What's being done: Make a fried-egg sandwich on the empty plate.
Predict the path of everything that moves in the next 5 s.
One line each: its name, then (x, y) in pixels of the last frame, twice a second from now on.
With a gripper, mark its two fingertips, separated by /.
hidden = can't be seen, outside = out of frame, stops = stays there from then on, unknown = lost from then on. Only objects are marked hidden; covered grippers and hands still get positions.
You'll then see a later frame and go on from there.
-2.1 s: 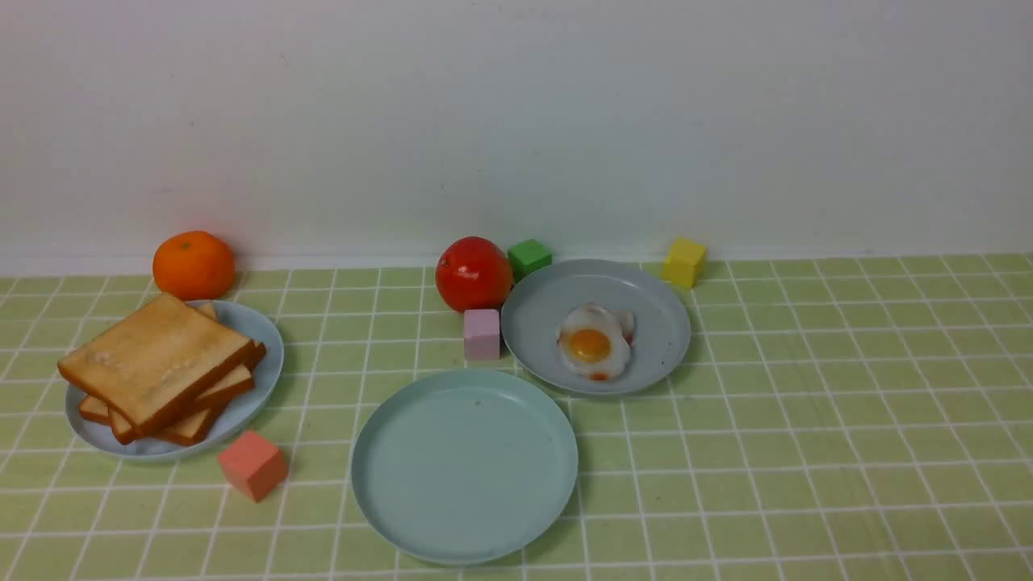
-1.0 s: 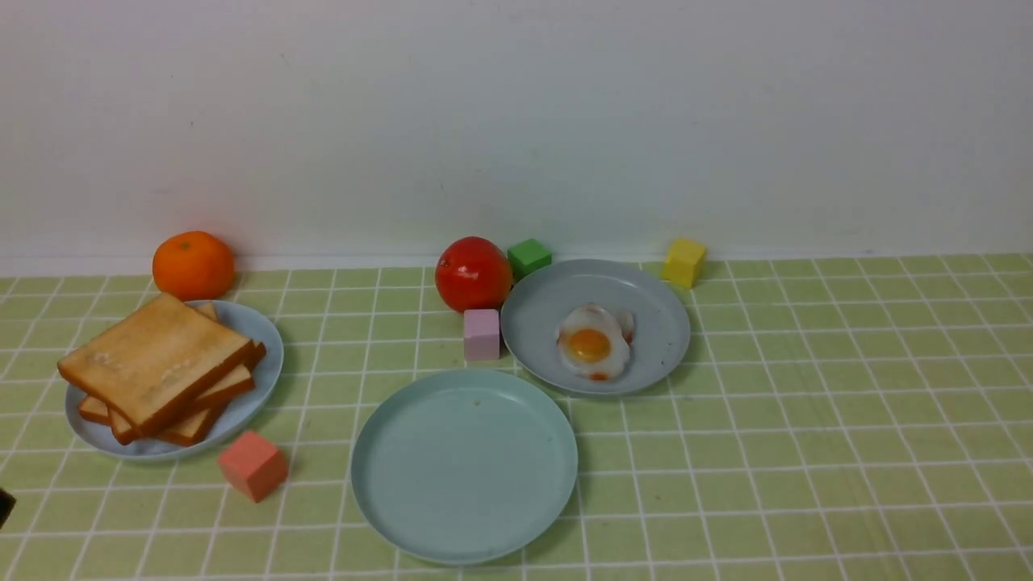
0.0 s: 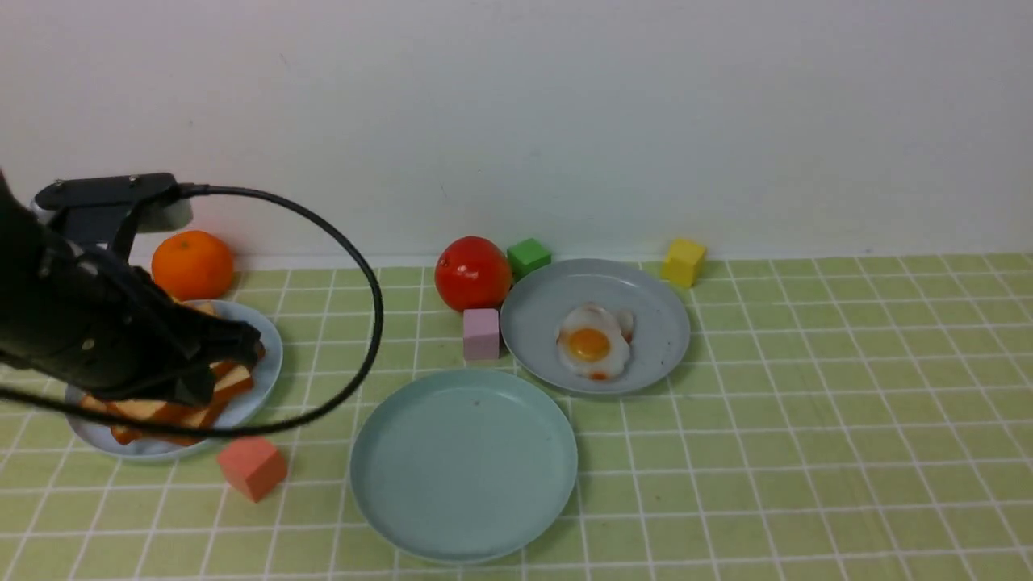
toast slice: (157, 361) (155, 361) (154, 361) (151, 359) (144, 340) (296, 385) (396, 428) (464, 462) stops
robot's left gripper: (200, 396)/(200, 396) (213, 333)/(229, 339) (202, 341)/(245, 363) (199, 351)/(232, 371) (199, 333)/(210, 339) (336, 341)/(345, 350) (496, 445)/(505, 456) (512, 436)/(536, 464) (512, 329)/(542, 350) (237, 404)/(237, 404) (132, 454)/(132, 454)
robot's right gripper: outside outside outside outside outside outside outside outside (887, 414)/(916, 404) (676, 362)/(707, 360) (618, 338)/(657, 349)

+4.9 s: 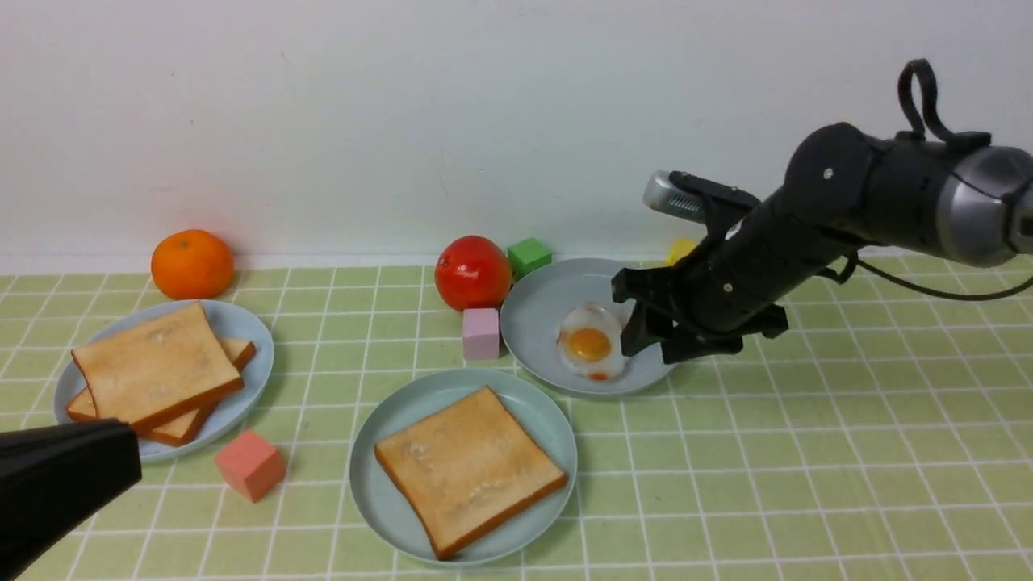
fried egg: (592, 344) (592, 344) (589, 344) (586, 344) (583, 344) (579, 337) (593, 335) (627, 321) (629, 321) (635, 326) (623, 329)
fried egg: (599, 334) (599, 334) (596, 334) (592, 334) (589, 334) (586, 332) (586, 339) (580, 358) (578, 357) (575, 357) (559, 354)
robot's right gripper: (622, 345)/(660, 354) (600, 349)/(638, 363) (595, 348)/(632, 363) (595, 350)/(621, 360) (609, 349)/(617, 352) (603, 332)/(608, 334) (606, 323)/(609, 324) (621, 298)/(621, 298) (614, 333)/(623, 336) (574, 339)/(620, 364) (569, 344)/(598, 360)

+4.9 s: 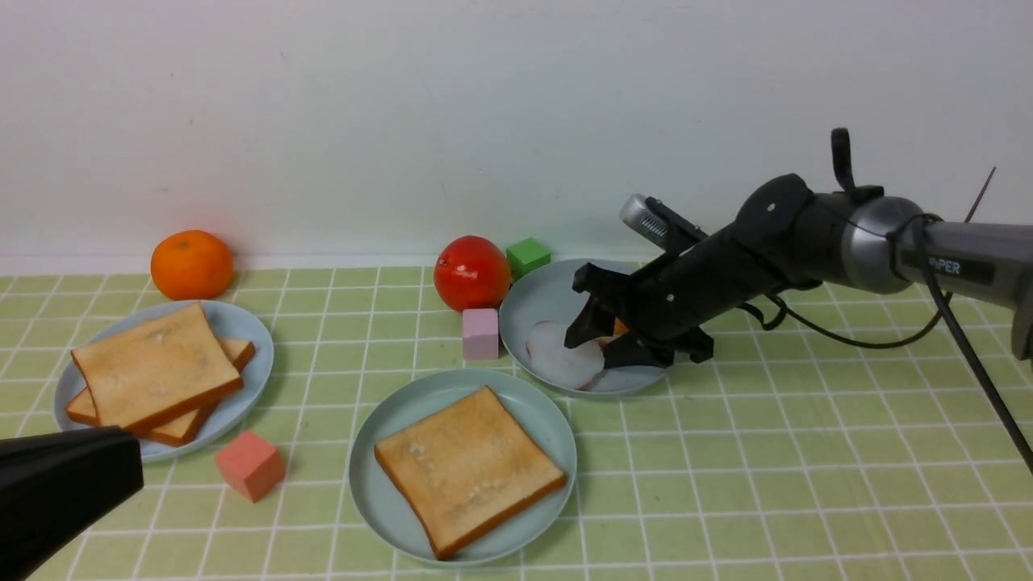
toast slice: (470, 468) (463, 475) (454, 481) stops
fried egg: (626, 329) (612, 328) (599, 332) (599, 332) (599, 332) hidden (599, 332) stops
fried egg: (565, 355) (534, 350) (512, 339) (563, 304) (612, 279) (549, 391) (506, 429) (497, 431) (496, 433) (489, 441) (450, 469)
gray plate: (592, 326) (578, 331) (563, 334) stops
teal plate: (463, 466) (457, 471) (447, 478) stops
red apple: (473, 274) (465, 270) (468, 253) stops
pink cube: (481, 334) (465, 334) (449, 332) stops
robot's left gripper: (129, 459)/(134, 463) (128, 459)/(134, 464) (129, 459)/(134, 464) (123, 453)/(129, 458) (93, 423)/(100, 427) (64, 419)/(73, 424) (61, 419)/(70, 423) (60, 422)/(69, 426) (58, 429)/(67, 433) stops
robot's right gripper: (566, 340)/(602, 360) (565, 347)/(567, 348) (542, 328)/(545, 329) (598, 286)/(600, 287) (651, 261)/(655, 262) (588, 348)/(592, 346) (517, 413)/(521, 411) (508, 398)/(512, 396) (507, 405)/(511, 403) (492, 414)/(497, 412) (436, 440)/(461, 434)

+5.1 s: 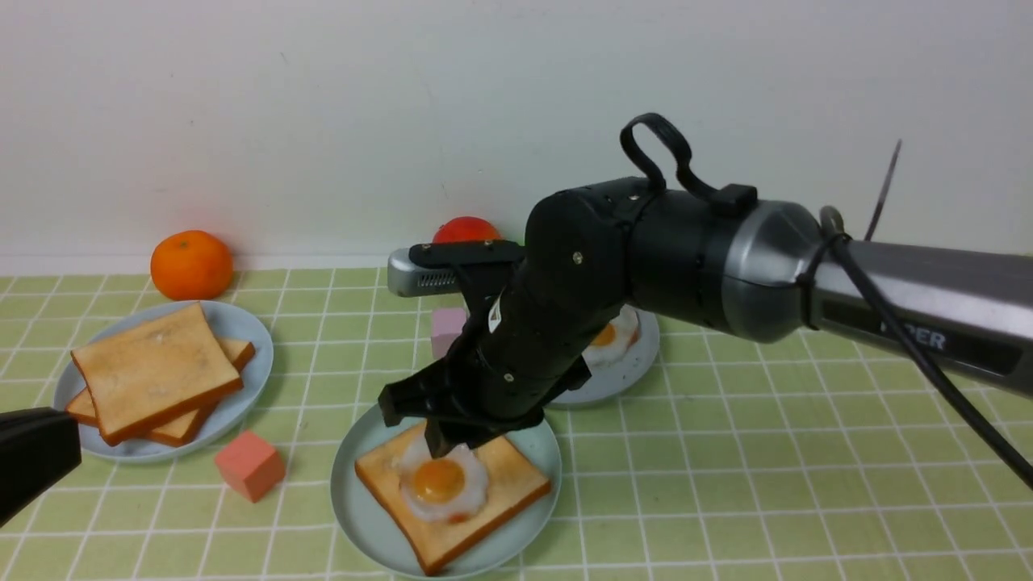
toast slice: (157, 373) (157, 373) (157, 373) (157, 373) (157, 373) (157, 366) (203, 349) (289, 359) (385, 412) (455, 463) (457, 465)
robot's left gripper: (56, 435)/(67, 440) (112, 492)/(120, 495) (252, 484)/(252, 484) (180, 406)/(183, 407) (135, 384)/(172, 417) (149, 387)/(173, 415) (151, 354)/(159, 363) (375, 427)/(383, 437) (443, 478)/(449, 489) (450, 477)/(476, 512) (401, 354)/(401, 355)
robot's right gripper: (428, 442)/(462, 435) (565, 381)/(567, 380) (870, 440)/(870, 440) (1017, 496)/(1017, 496) (1002, 522)/(1003, 521) (991, 541)/(992, 539) (989, 543)/(991, 541) (1002, 547)/(1004, 544) (1002, 561)/(1004, 558) (998, 571)/(1000, 569) outside

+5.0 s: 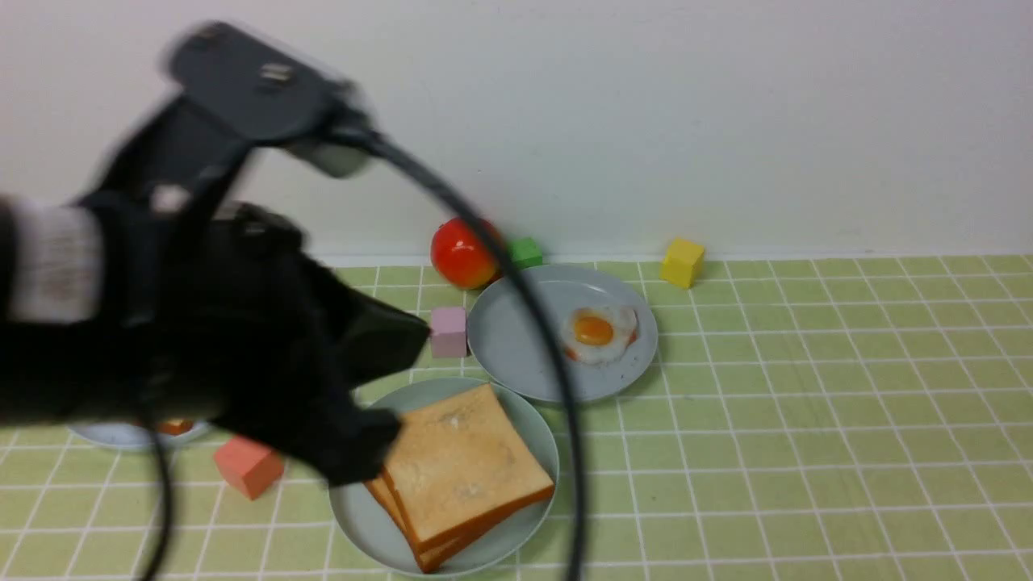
robot's left gripper: (401, 354)/(401, 355) (128, 540)/(128, 540) outside outside outside outside outside (55, 537)/(56, 538) outside stops
robot's right gripper: outside outside (1026, 486)/(1031, 483) outside outside outside stops

